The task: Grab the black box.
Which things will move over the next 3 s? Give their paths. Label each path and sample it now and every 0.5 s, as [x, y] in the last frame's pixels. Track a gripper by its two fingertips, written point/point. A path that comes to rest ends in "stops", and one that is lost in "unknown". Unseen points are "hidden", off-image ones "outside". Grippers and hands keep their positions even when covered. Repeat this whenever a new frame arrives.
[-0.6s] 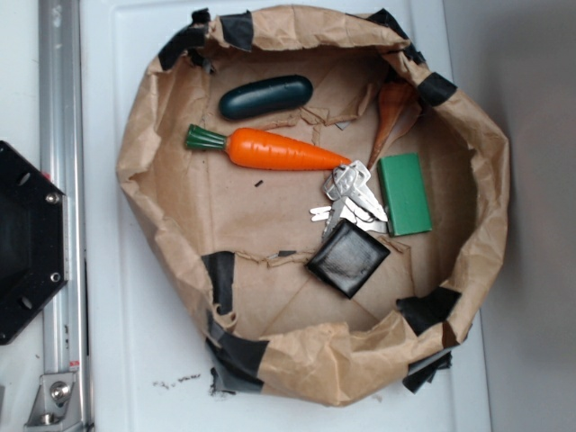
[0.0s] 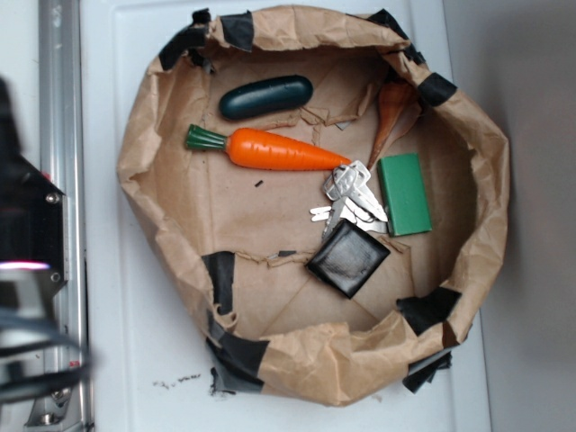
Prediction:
black robot gripper: outside [292, 185]/[225, 252] [297, 186]/[232, 251] [326, 192]/[266, 251] [355, 207]/[301, 262] [362, 232]/[310, 283] [369, 241]/[317, 292]

